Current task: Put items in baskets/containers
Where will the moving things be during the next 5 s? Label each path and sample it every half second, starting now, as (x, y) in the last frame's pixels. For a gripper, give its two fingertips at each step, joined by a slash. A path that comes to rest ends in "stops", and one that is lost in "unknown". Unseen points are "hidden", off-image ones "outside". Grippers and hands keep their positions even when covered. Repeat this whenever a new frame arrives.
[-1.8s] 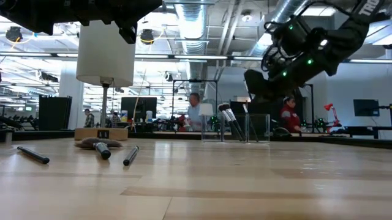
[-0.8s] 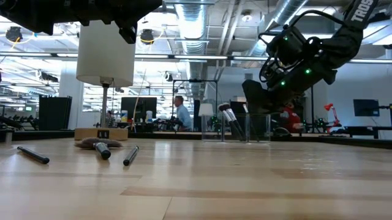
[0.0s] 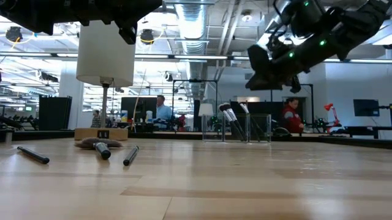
robot's left gripper: (161, 1)/outside (164, 8)/outside (175, 34)/(177, 24) (211, 20)/(216, 6) (208, 76)/(215, 68) (222, 67)/(227, 62) (145, 98)/(151, 97) (101, 122)/(121, 121) (91, 138)/(113, 138) (96, 155)/(110, 155) (100, 155)/(107, 155)
robot's right gripper: (246, 87)/(249, 88) (236, 77)/(238, 79) (238, 71)/(239, 72) (252, 64)/(252, 66) (276, 59)/(275, 61) (285, 71)/(283, 72) (289, 76)/(287, 77) (289, 73)/(287, 74) stops

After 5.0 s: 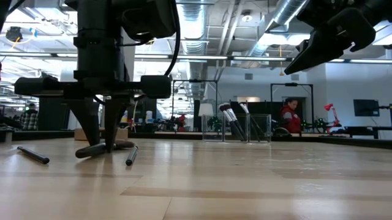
large fan makeup brush: (105, 149) (151, 100) (192, 74) (207, 82) (209, 94) (210, 106) (211, 114) (212, 116) stops
robot's left gripper: (100, 155)/(107, 155) (153, 94)/(157, 92) (196, 75)/(199, 74) (207, 77)/(210, 76) (207, 90)/(210, 89) (212, 97)/(215, 96) (213, 104)/(217, 102) (214, 104)/(219, 102) (214, 91)/(225, 86) (209, 47)/(219, 35) (202, 56)/(212, 43)
robot's right gripper: (287, 71)/(285, 72) (287, 71)/(285, 72) (284, 67)/(282, 68) (287, 79)/(285, 80) (285, 84)/(284, 85) (287, 86)/(285, 87) (287, 86)/(285, 87) (288, 88)/(286, 88) (290, 90)/(288, 90) (289, 89)/(287, 89) (285, 84)/(284, 85)

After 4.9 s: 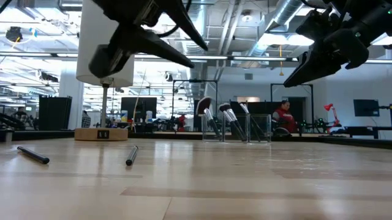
thin black makeup brush: (132, 156) (132, 156) (132, 156) (132, 156) (132, 156) (132, 156) (133, 156) (131, 156) (122, 148) (154, 111) (187, 74)
robot's left gripper: (196, 63)/(207, 48) (180, 68)/(185, 65) (181, 91)/(181, 91) (133, 98)/(140, 97) (122, 120)/(141, 120) (125, 144)/(136, 144) (125, 151)/(136, 150) (112, 161)/(120, 161) (119, 159)/(120, 159) (144, 112)/(145, 112) (178, 75)/(179, 75)
robot's right gripper: (286, 85)/(284, 85) (287, 87)/(285, 87) (287, 87)/(285, 87) (288, 87)/(286, 87) (289, 87)/(287, 87) (289, 86)/(286, 86) (289, 86)/(286, 86) (289, 86)/(286, 86) (289, 86)/(286, 86) (289, 86)/(286, 86) (275, 33)/(270, 39)

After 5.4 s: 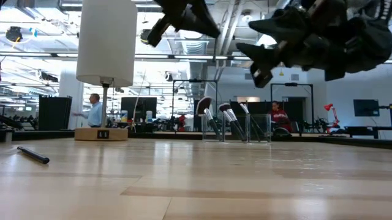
thin black makeup brush: (216, 39) (224, 31) (225, 29) (221, 30) (217, 37) (234, 60) (257, 86) (264, 105) (266, 114) stops
robot's left gripper: (217, 34)/(218, 34) (225, 21)/(225, 20) (226, 19)/(226, 18) (226, 23)/(227, 22) (230, 19)/(230, 19) (220, 12)/(220, 12) (204, 46)/(204, 46) (212, 43)/(212, 43) (224, 35)/(224, 35) outside outside
robot's right gripper: (249, 27)/(238, 45) (232, 27)/(223, 43) (224, 22)/(218, 34) (219, 30)/(219, 31) (217, 33)/(216, 34) (223, 74)/(223, 74) (256, 84)/(256, 85) (261, 101)/(262, 101) (261, 105)/(262, 106) (263, 74)/(264, 76) (278, 92)/(279, 93)

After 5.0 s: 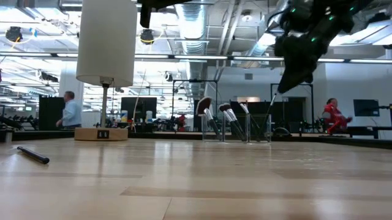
robot's left gripper: outside outside outside (193, 1)/(193, 1) (182, 13)/(182, 13) (123, 58)/(123, 58) (59, 76)/(60, 76) (31, 107)/(36, 106) (42, 109)/(49, 103) (58, 106)/(66, 100) (72, 96)/(77, 89)
robot's right gripper: (278, 92)/(279, 93) (272, 111)/(273, 112) (264, 89)/(266, 90) (260, 83)/(260, 84) (247, 69)/(247, 70) (242, 65)/(241, 67) (234, 54)/(234, 55) (235, 56)/(234, 57) (231, 66)/(231, 67) (216, 64)/(217, 65) (219, 38)/(220, 39)

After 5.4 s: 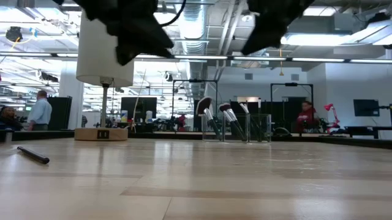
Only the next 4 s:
robot's left gripper: (170, 55)/(172, 48) (202, 15)/(204, 8) (201, 17)/(202, 12) (194, 19)/(193, 11) outside outside outside (22, 111)/(55, 106) outside/(35, 128)
robot's right gripper: (242, 54)/(243, 55) (300, 57)/(302, 61) (387, 49)/outside (391, 52)/outside (313, 73)/(314, 75) (274, 62)/(275, 63) (244, 52)/(246, 52) (228, 53)/(227, 53) (224, 56)/(221, 57)

